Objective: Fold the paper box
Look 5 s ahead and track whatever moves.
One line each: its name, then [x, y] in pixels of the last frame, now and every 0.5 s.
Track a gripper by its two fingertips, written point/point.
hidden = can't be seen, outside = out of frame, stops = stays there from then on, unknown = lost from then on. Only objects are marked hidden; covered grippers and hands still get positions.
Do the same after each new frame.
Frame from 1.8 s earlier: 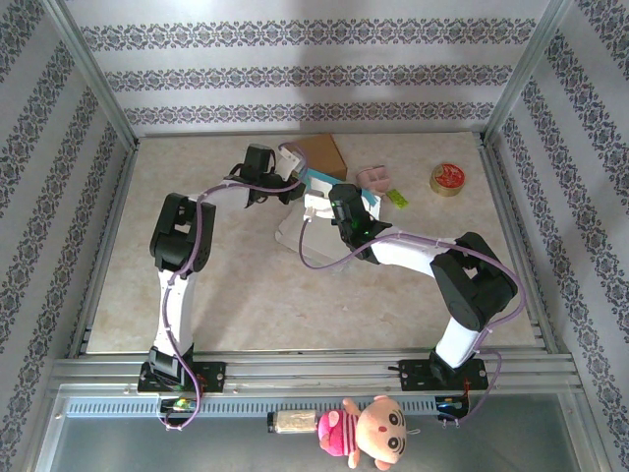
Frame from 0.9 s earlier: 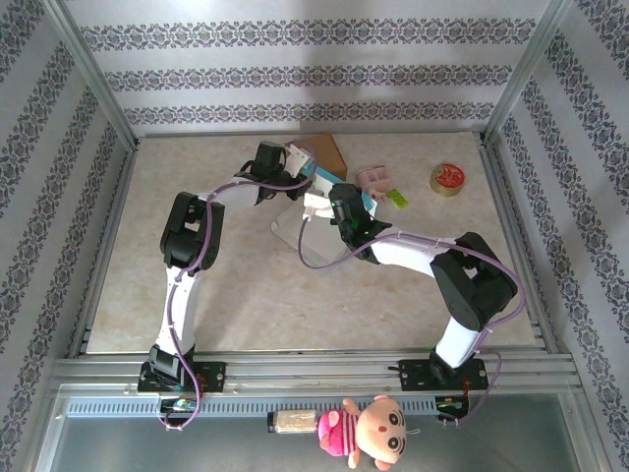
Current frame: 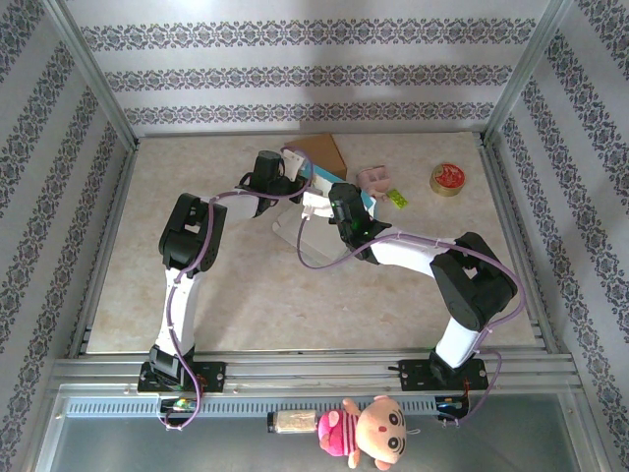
blue and white paper box: [322, 215] [319, 220] [309, 230] stops
robot's left gripper: [309, 182]/[309, 182] [295, 185]/[302, 188] [265, 175]/[286, 179] [258, 197]/[279, 188] [270, 173]/[290, 162] [279, 187]/[293, 179] [281, 189]/[294, 181] [279, 188]/[296, 179] [280, 183]/[292, 178] stops
robot's right gripper: [338, 187]/[339, 187] [337, 187]/[337, 186] [322, 198]/[322, 198] [316, 216]/[320, 200] [342, 161]/[367, 165] [340, 186]/[361, 201] [341, 186]/[362, 200] [341, 189]/[355, 198] [340, 190]/[356, 200] [344, 193]/[364, 204] [337, 229]/[360, 238]

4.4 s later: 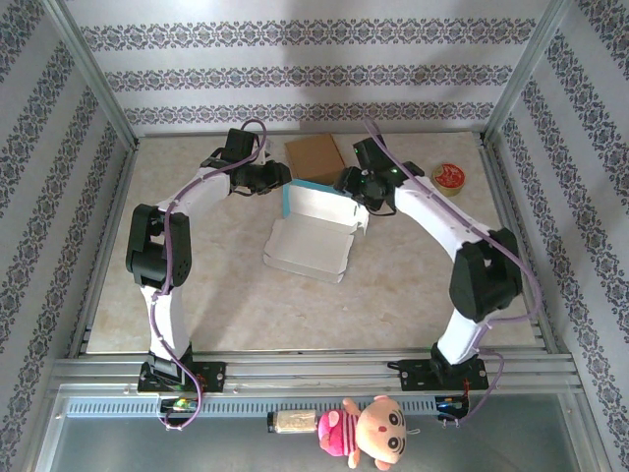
robot's left gripper: [284, 183]/[290, 180] [284, 183]/[290, 180] [284, 183]/[290, 180] [284, 184]/[290, 181] [285, 185]/[291, 181] [285, 186]/[291, 183] [283, 187]/[291, 183] [265, 184]/[286, 177] [318, 237]/[318, 237] [345, 259]/[345, 259] [348, 255]/[348, 255]
robot's right gripper: [342, 187]/[361, 198] [337, 230]/[358, 238] [339, 217]/[359, 227] [333, 215]/[348, 224] [342, 208]/[365, 215] [359, 217]/[372, 217] [362, 217]/[364, 217] stops

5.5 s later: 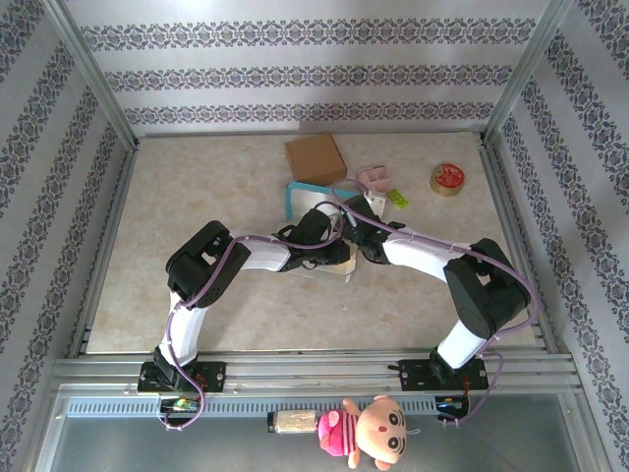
blue and white paper box: [317, 230] [314, 227] [311, 223] [310, 219] [309, 213] [305, 213] [303, 213] [300, 213] [300, 213] [299, 219] [301, 225]
robot's left gripper: [348, 255]/[348, 255] [341, 253]/[343, 253] [326, 250]/[330, 249] [327, 246]/[328, 246] [332, 255]/[332, 255] [338, 252]/[338, 252] [339, 251]/[339, 251] [339, 251]/[339, 251] [336, 251]/[338, 250] [320, 247]/[324, 246] [259, 155]/[276, 148]

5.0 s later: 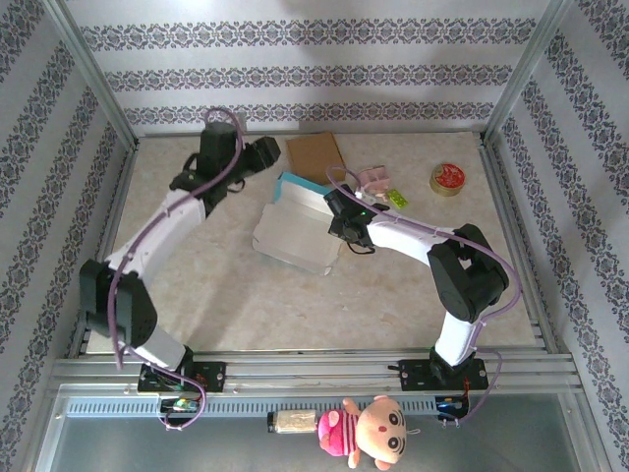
blue and white paper box: [301, 225] [301, 229] [301, 232] [300, 230] [304, 230] [306, 230] [308, 231] stops
robot's left gripper: [260, 156]/[276, 149] [266, 190]/[286, 182] [266, 197]/[283, 189] stops
robot's right gripper: [347, 228]/[348, 229] [346, 227]/[348, 228] [344, 227]/[345, 227] [341, 227]/[343, 227] [329, 220]/[336, 221] [330, 228]/[344, 228] [363, 198]/[379, 194] [363, 218]/[371, 206] [347, 220]/[352, 209] [342, 213]/[350, 203] [341, 202]/[345, 200]

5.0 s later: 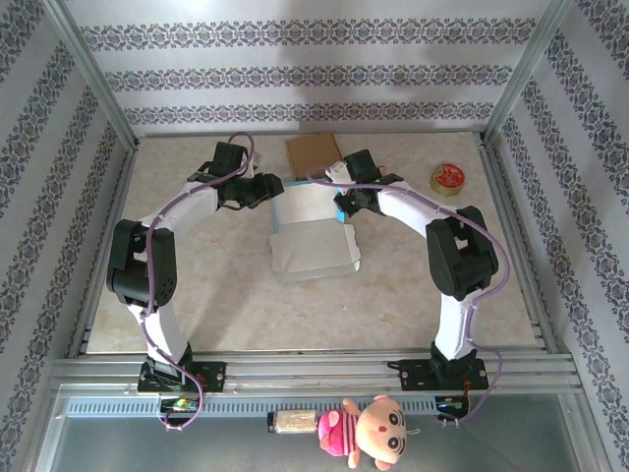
blue and white paper box: [313, 230] [313, 230] [316, 224] [316, 235] [331, 251] [338, 253] [338, 268] [336, 278] [335, 277] [333, 274] [332, 269]
robot's left gripper: [271, 197]/[282, 191] [270, 198]/[281, 192] [270, 198]/[281, 192] [255, 200]/[278, 190] [224, 214]/[253, 206] [225, 220]/[254, 212] [211, 221]/[241, 212] [219, 217]/[249, 214] [267, 216]/[287, 244] [289, 240]/[302, 275] [272, 226]/[298, 252]
robot's right gripper: [341, 202]/[345, 199] [339, 199]/[343, 198] [337, 203]/[339, 203] [338, 217]/[339, 216] [339, 229]/[339, 228] [337, 224]/[337, 224] [310, 261]/[308, 259] [305, 246]/[303, 233] [360, 272]/[387, 268] [381, 285]/[393, 284] [364, 246]/[364, 246]

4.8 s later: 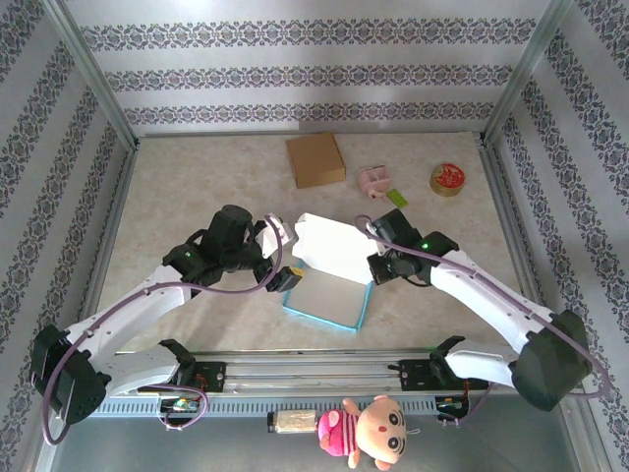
blue and white paper box: [331, 272] [334, 265] [342, 271] [342, 271] [341, 271] [336, 256] [324, 237] [313, 240] stops
robot's left gripper: [286, 240]/[302, 273] [237, 209]/[273, 221] [268, 238]/[301, 241] [284, 273]/[316, 271] [299, 284]/[313, 280] [302, 279]/[302, 279] [285, 237]/[285, 238] [273, 215]/[276, 219] [267, 199]/[278, 211] [248, 192]/[270, 203] [247, 196]/[270, 206]
robot's right gripper: [379, 266]/[380, 266] [341, 230]/[346, 226] [361, 221]/[380, 217] [348, 243]/[369, 241] [349, 247]/[369, 245] [350, 246]/[371, 243] [348, 212]/[368, 200] [347, 189]/[364, 176] [348, 194]/[361, 183] [347, 197]/[355, 190] [345, 201]/[350, 196]

